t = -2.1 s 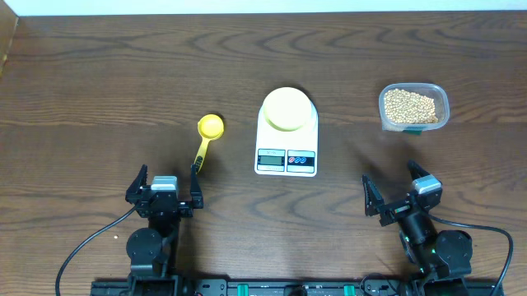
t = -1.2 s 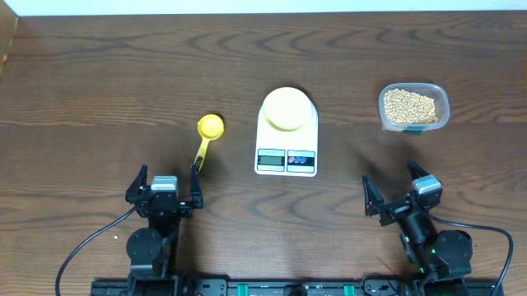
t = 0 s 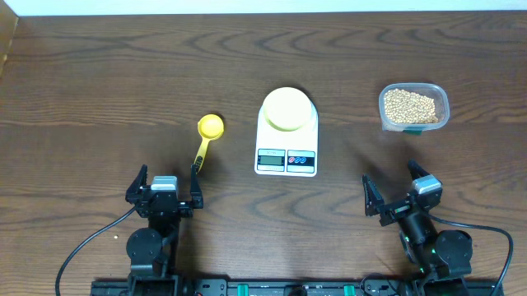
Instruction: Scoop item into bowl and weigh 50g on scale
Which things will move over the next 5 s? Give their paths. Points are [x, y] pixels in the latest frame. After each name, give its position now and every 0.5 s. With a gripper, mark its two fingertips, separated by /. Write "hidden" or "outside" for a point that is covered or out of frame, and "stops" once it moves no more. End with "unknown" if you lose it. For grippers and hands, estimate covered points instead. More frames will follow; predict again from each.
yellow measuring scoop: [208, 138] [208, 138] [208, 138] [208, 138] [208, 138] [204, 138] [198, 137] [196, 137] [197, 135] [199, 133] [200, 132]
robot's left gripper: [148, 165]/[192, 167] [152, 164]/[196, 166] [140, 139]/[188, 140] [180, 150]/[210, 148] [200, 160]/[206, 160] [182, 142]/[211, 141] [188, 147]/[217, 146] [187, 140]/[221, 139] [194, 138]/[215, 137] [197, 135]/[211, 135] [200, 135]/[209, 135]

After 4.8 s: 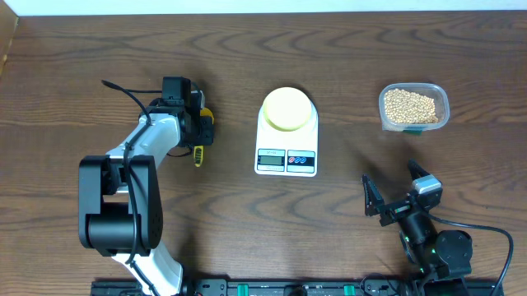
yellow measuring scoop: [200, 132] [200, 132] [199, 132] [199, 132] [201, 131] [199, 124] [196, 118] [192, 133] [189, 148] [189, 146] [187, 133]
robot's left gripper: [199, 135]/[210, 135] [200, 135]/[209, 135] [191, 134]/[224, 132] [196, 134]/[216, 134] [200, 135]/[210, 134] [199, 136]/[207, 134] [195, 118]/[200, 116] [190, 149]/[195, 146] [188, 155]/[198, 150] [190, 149]/[196, 146] [191, 147]/[195, 146]

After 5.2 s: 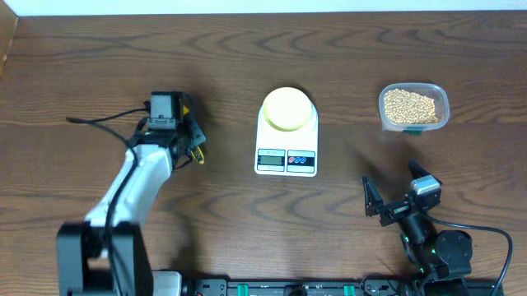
yellow measuring scoop: [186, 127] [196, 104] [207, 81] [233, 89] [259, 97] [308, 84] [356, 72] [404, 78] [423, 90] [422, 96] [421, 100]
robot's left gripper: [187, 133]/[191, 131] [198, 100]/[201, 98] [219, 86]/[220, 81] [250, 95]/[250, 90] [269, 103]/[269, 98] [270, 103]/[271, 98] [256, 106]/[283, 94] [244, 116]/[279, 122] [226, 112]/[264, 122] [229, 123]/[265, 131] [261, 153]/[269, 156]
robot's right gripper: [365, 176]/[406, 162] [369, 171]/[413, 154] [353, 104]/[392, 81] [290, 119]/[305, 105] [265, 115]/[281, 106] [273, 110]/[273, 110] [321, 80]/[321, 80] [425, 83]/[425, 83] [422, 92]/[422, 92] [403, 93]/[440, 96] [408, 69]/[450, 71]

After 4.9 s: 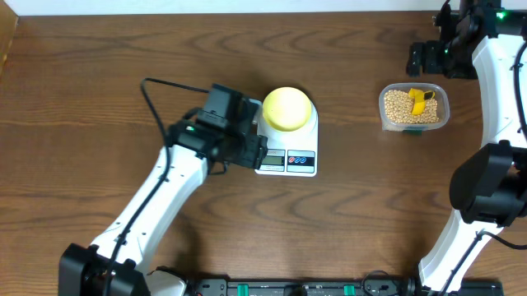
robot's left gripper: [243, 144]/[266, 152] [304, 186]/[306, 188] [296, 189]/[297, 192] [295, 176]/[296, 178] [292, 164]/[300, 188] [292, 163]/[297, 194] [286, 164]/[289, 198] [293, 170]/[291, 204] [294, 168]/[292, 202] stops

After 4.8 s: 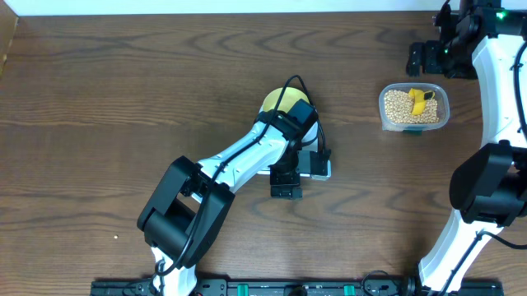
robot's left gripper: [293, 164]/[292, 199] [293, 162]/[292, 196] [294, 159]/[293, 194] [290, 154]/[296, 191] [234, 144]/[268, 161] [185, 118]/[222, 119] [159, 131]/[193, 125] [159, 131]/[193, 125] [159, 131]/[193, 125] [158, 126]/[192, 120] [188, 102]/[220, 124]

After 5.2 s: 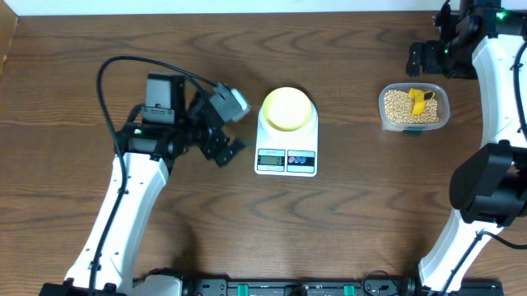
robot's left gripper: [226, 106]/[249, 140] [238, 145]/[246, 181] [246, 136]/[251, 171] [252, 149]/[253, 182] [256, 149]/[252, 183] [256, 148]/[252, 182] [257, 147]/[253, 181] [256, 150]/[249, 183] stops

